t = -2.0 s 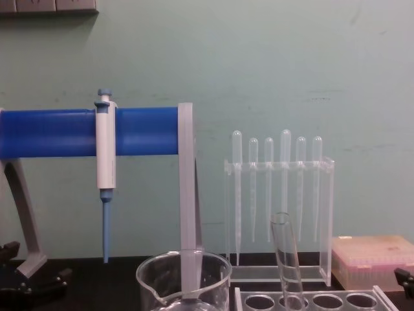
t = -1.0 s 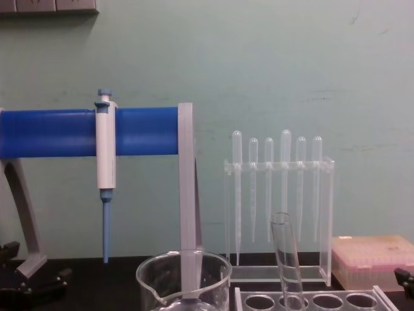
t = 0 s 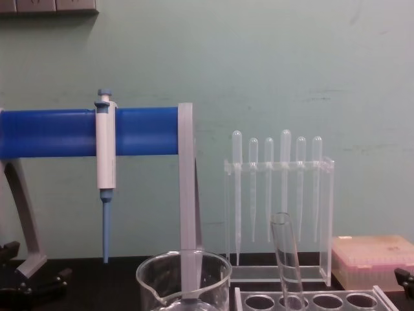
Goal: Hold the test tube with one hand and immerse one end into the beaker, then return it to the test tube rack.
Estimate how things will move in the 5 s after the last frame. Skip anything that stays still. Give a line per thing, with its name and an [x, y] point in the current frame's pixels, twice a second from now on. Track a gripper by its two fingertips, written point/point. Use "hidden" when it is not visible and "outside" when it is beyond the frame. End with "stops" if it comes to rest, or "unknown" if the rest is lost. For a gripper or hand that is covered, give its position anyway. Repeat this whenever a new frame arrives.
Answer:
glass test tube with liquid: [292, 292] [292, 292] [292, 292] [292, 292] [292, 292] [292, 292] [292, 292] [292, 292] [292, 292] [301, 254] [308, 216]
right gripper: [356, 310]/[398, 275] [356, 310]/[398, 275] [356, 310]/[398, 275] [356, 310]/[398, 276] [355, 310]/[397, 285] [320, 310]/[367, 269] [262, 301]/[312, 244] [263, 288]/[305, 249] [267, 281]/[300, 268] [279, 236]/[304, 225] [287, 192]/[307, 182]

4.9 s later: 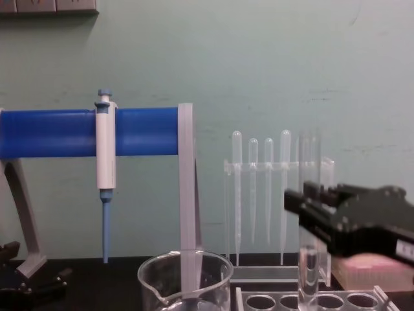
glass test tube with liquid: [309, 224] [307, 184] [308, 188] stops
right gripper: [288, 200]/[307, 190] [285, 159]/[304, 152] stops

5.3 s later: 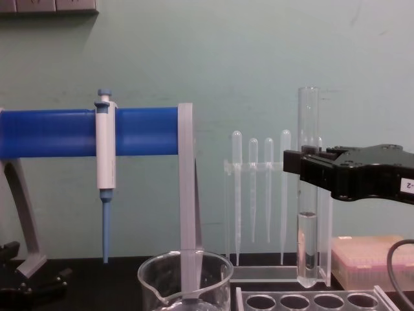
glass test tube with liquid: [308, 187] [256, 158] [196, 168] [185, 231] [185, 267] [184, 267] [183, 262] [183, 256] stops
right gripper: [287, 161]/[305, 155] [236, 134]/[254, 128] [175, 145]/[194, 140] [165, 206]/[183, 199] [165, 243]/[183, 236] [164, 244]/[183, 237] [164, 238]/[182, 231] [163, 232]/[181, 224] stops

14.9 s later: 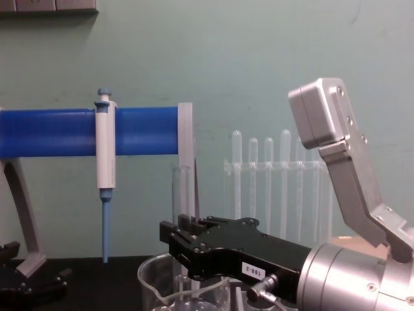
glass test tube with liquid: [182, 255] [182, 255] [182, 255] [182, 255] [182, 255] [182, 255] [180, 243] [179, 186] [224, 136] [296, 156] [309, 188]
right gripper: [163, 231]/[181, 223] [163, 231]/[181, 223] [163, 231]/[181, 223] [163, 231]/[181, 223] [163, 231]/[181, 223] [163, 231]/[181, 223] [161, 219]/[179, 212] [158, 161]/[178, 155] [202, 109]/[222, 104] [273, 130]/[293, 124] [289, 162]/[307, 156]

